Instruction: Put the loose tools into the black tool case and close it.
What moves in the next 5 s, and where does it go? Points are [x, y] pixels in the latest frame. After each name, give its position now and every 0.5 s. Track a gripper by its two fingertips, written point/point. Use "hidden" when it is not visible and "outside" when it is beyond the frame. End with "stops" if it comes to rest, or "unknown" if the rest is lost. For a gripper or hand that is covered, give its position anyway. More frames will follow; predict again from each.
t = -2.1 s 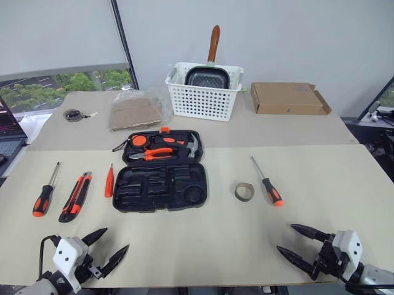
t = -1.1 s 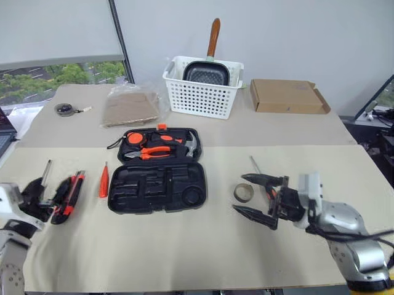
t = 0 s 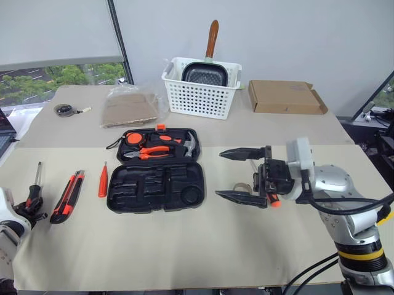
black and orange screwdriver: [34, 196] [54, 163] [138, 160] [148, 169] [146, 169] stops
left gripper: [30, 200]/[40, 199] [49, 171]/[61, 170] [130, 158]/[133, 168] [139, 165]/[138, 175] [138, 164]/[137, 178] [137, 163]/[135, 181] [137, 162]/[134, 184] [143, 162]/[141, 178] [150, 162]/[147, 171] [155, 162]/[153, 168] [155, 165]/[154, 171]
right gripper: [219, 154]/[215, 192] [226, 155]/[222, 190] [239, 154]/[233, 186] [243, 154]/[234, 184] [245, 155]/[235, 184] [246, 155]/[236, 185] [247, 156]/[237, 186] stops

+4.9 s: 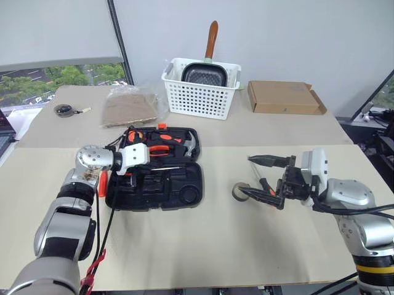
black and orange screwdriver: [266, 186] [264, 186] [261, 186] [260, 186] [260, 184] [264, 186] [266, 182] [267, 173] [191, 157] [180, 166] [169, 175]
orange voltage tester pen: [103, 181] [103, 182] [103, 185] [103, 186] [100, 185] [100, 184] [100, 184] [99, 184] [96, 186] stops
orange and black utility knife: hidden hidden hidden [69, 203] [63, 202] [65, 200] [65, 200] [63, 201] stops
left gripper: [155, 165]/[154, 170] [154, 167]/[153, 172] [153, 169]/[152, 174] [159, 168]/[158, 173] [159, 163]/[158, 168] [151, 154]/[153, 163] [157, 160]/[156, 183] [160, 165]/[158, 197] [102, 178]/[118, 199] [93, 180]/[111, 200] [85, 182]/[103, 201]
right gripper: [247, 159]/[238, 187] [248, 159]/[238, 188] [248, 159]/[238, 188] [248, 159]/[238, 188] [247, 159]/[237, 188] [267, 168]/[251, 186] [270, 174]/[258, 186] [273, 173]/[264, 179] [196, 152]/[191, 162] [186, 161]/[183, 170] [176, 169]/[174, 179]

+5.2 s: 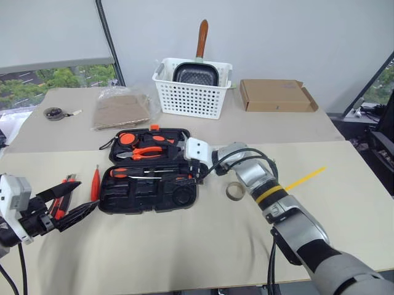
black and orange screwdriver: [138, 173] [138, 173] [138, 172] [139, 172] [138, 172] [137, 173] [136, 173] [134, 174] [142, 172] [154, 171] [171, 173]
black and orange screwdriver: [164, 178] [165, 178] [165, 178] [166, 178] [165, 178] [164, 178] [161, 178] [159, 179] [166, 178] [178, 177] [195, 182]
orange voltage tester pen: [95, 185] [95, 185] [96, 185] [96, 184] [96, 185] [94, 185] [93, 186] [91, 187] [98, 184] [106, 181] hidden
orange and black utility knife: [60, 202] [60, 202] [60, 201] [61, 201] [60, 201] [60, 202] hidden hidden [64, 200] [72, 194] [76, 193]
roll of tape: [235, 191] [235, 191] [235, 191] [236, 191] [235, 191] [234, 191] [232, 191] [230, 191] [237, 193] [244, 195] [247, 196]
black tool case: [149, 171] [149, 171] [149, 171] [149, 171] [148, 171] [147, 172] [144, 172] [142, 173] [149, 171] [161, 170] [179, 172]
left gripper: [81, 183]/[100, 201] [73, 181]/[94, 195] [64, 180]/[89, 187] [55, 179]/[84, 180] [76, 172]/[104, 170] [85, 172]/[112, 170] [85, 173]/[110, 171] [83, 175]/[108, 171] [94, 173]/[116, 169] [111, 170]/[127, 168] [129, 170]/[144, 168]
right gripper: [172, 172]/[171, 183] [172, 164]/[170, 179] [173, 158]/[171, 176] [174, 152]/[172, 173] [186, 143]/[182, 164] [191, 140]/[187, 161] [193, 139]/[190, 160] [194, 139]/[191, 160] stops

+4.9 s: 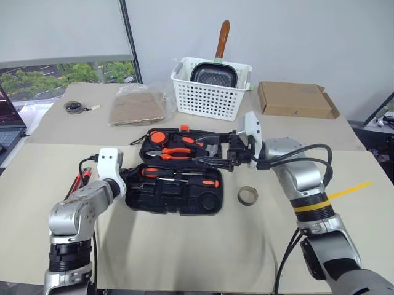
black and orange screwdriver: [169, 173] [177, 176] [177, 177] [174, 177] stops
black and orange screwdriver: [192, 181] [201, 183] stops
orange voltage tester pen: hidden [105, 181] [103, 181] [100, 182] [112, 166] [137, 168] [163, 188] [162, 187] [162, 189] stops
orange and black utility knife: [76, 193] [72, 195] [68, 197] [65, 199] [65, 199] hidden hidden hidden hidden hidden hidden
roll of tape: [247, 196] [246, 195] [242, 194] [240, 193] stops
black tool case: [176, 172] [185, 175] stops
left gripper: [126, 170]/[141, 167] [132, 171]/[149, 171] [110, 171]/[133, 170] [94, 177]/[111, 175] [107, 166]/[118, 167] [133, 165]/[139, 171] [159, 182]/[160, 193] [158, 181]/[159, 192] [160, 177]/[160, 191] [169, 164]/[166, 186] [169, 176]/[167, 188]
right gripper: [196, 140]/[191, 160] [196, 140]/[192, 160] [195, 141]/[191, 161] [193, 143]/[189, 163] [196, 147]/[193, 166] [208, 152]/[204, 171] [222, 157]/[217, 176] [227, 164]/[222, 185] [224, 162]/[220, 183] stops

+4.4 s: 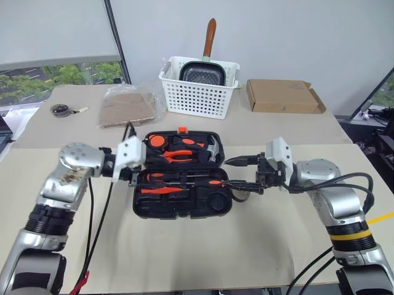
orange and black utility knife: hidden hidden [64, 199] [66, 197] [65, 198] [63, 200] [64, 199] [66, 198] [64, 170] [159, 186] [163, 203]
left gripper: [169, 161]/[166, 185] [169, 174]/[167, 188] [169, 186]/[167, 191] [167, 184]/[165, 188] [166, 182]/[164, 187] [146, 178]/[147, 183] [65, 182]/[81, 186] [55, 200]/[75, 199] [56, 168]/[75, 169] [156, 179]/[159, 195] [160, 196]/[160, 212]
right gripper: [224, 162]/[220, 183] [223, 163]/[219, 183] [221, 165]/[217, 184] [221, 165]/[217, 184] [220, 164]/[217, 184] [216, 161]/[212, 181] [204, 150]/[203, 171] [198, 147]/[198, 168] [201, 147]/[201, 168] [215, 148]/[211, 168] [225, 155]/[220, 175]

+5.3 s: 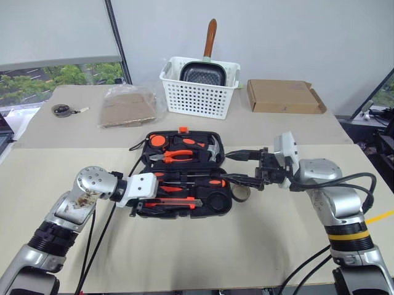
roll of tape: [241, 192] [240, 192] [240, 192] [240, 192] [240, 192] [239, 192] [240, 192] [243, 191] [233, 192] [214, 195] [218, 200]
left gripper: [166, 195]/[166, 212] [173, 183]/[173, 212] [184, 192]/[182, 204] [187, 199]/[185, 206] [188, 202]/[187, 208] [188, 201]/[187, 207] [176, 186]/[175, 205] [171, 179]/[171, 210] [172, 180]/[173, 214] stops
right gripper: [225, 155]/[220, 175] [224, 156]/[219, 176] [222, 157]/[218, 177] [223, 157]/[218, 177] [224, 156]/[220, 176] [231, 161]/[227, 181] [238, 177]/[235, 197] [242, 191]/[241, 201] [233, 196]/[232, 201] [215, 199]/[213, 206] [220, 204]/[217, 210]

